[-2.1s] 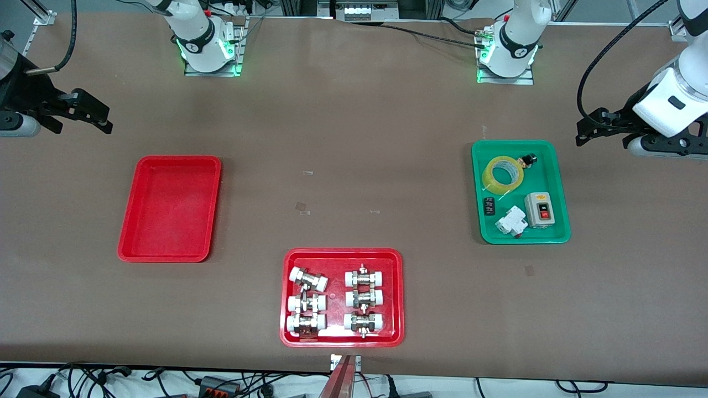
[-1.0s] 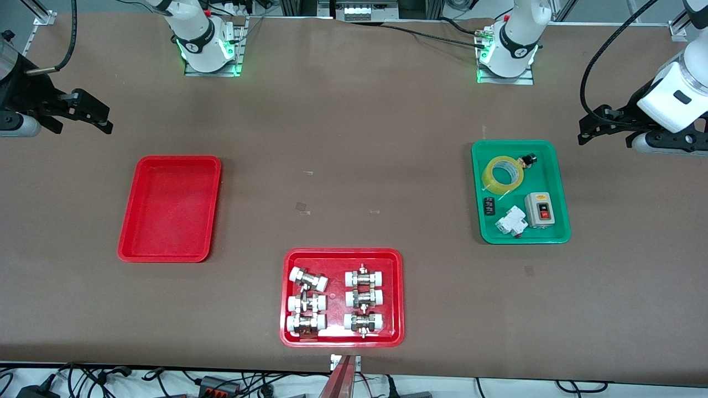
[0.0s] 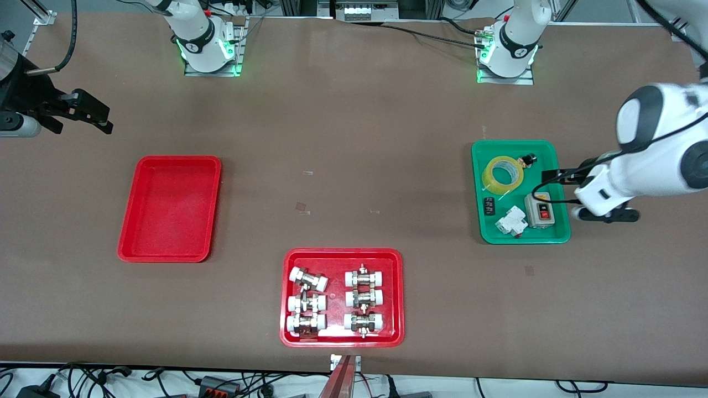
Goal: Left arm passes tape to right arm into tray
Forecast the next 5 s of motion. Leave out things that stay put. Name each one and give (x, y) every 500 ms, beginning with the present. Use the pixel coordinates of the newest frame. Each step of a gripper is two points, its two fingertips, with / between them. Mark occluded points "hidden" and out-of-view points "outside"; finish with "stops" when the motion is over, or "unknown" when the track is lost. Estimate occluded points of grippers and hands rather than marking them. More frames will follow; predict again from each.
yellow tape roll: (502, 175) (502, 175) (502, 175) (504, 173) (513, 166) (448, 174) (363, 186) (289, 198) (280, 204) stops
robot's left gripper: (542, 179)/(577, 179) (509, 181)/(539, 182) (504, 175)/(532, 174) (508, 170)/(520, 170) (529, 166)/(537, 166) (471, 152)/(479, 154) (344, 185)/(351, 184) (295, 187)/(301, 184) (288, 193)/(292, 189) stops
robot's right gripper: (63, 129)/(109, 130) (62, 129)/(109, 130) (62, 129)/(109, 130) (62, 129)/(109, 130) (62, 129)/(108, 130) (63, 131)/(109, 132) (126, 137)/(159, 130) (185, 173)/(206, 164) (236, 200)/(256, 190) (249, 212)/(269, 200) (256, 215)/(275, 204)

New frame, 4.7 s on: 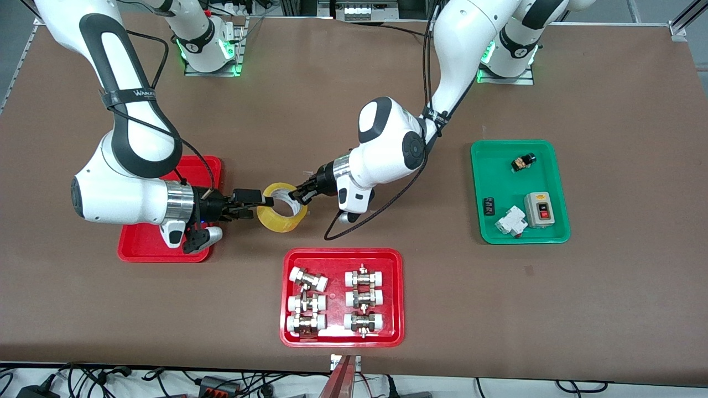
yellow tape roll: (282, 207) (283, 208) (282, 211) (261, 214) (203, 205) (191, 205) (183, 206) stops
robot's left gripper: (289, 196)/(294, 192) (290, 197)/(294, 192) (290, 200)/(296, 195) (350, 224)/(371, 204) (450, 195)/(479, 173) (522, 174)/(565, 171) (518, 171)/(560, 171) (567, 171)/(611, 173) (584, 152)/(630, 153) (574, 140)/(619, 142) (574, 139)/(619, 142)
robot's right gripper: (252, 214)/(272, 202) (262, 215)/(275, 207) (262, 216)/(274, 208) (245, 217)/(256, 211) (184, 208)/(191, 201) (171, 203)/(177, 195) (160, 211)/(173, 196) (132, 212)/(157, 195) (106, 170)/(142, 161) (83, 120)/(126, 115) (62, 120)/(109, 117)

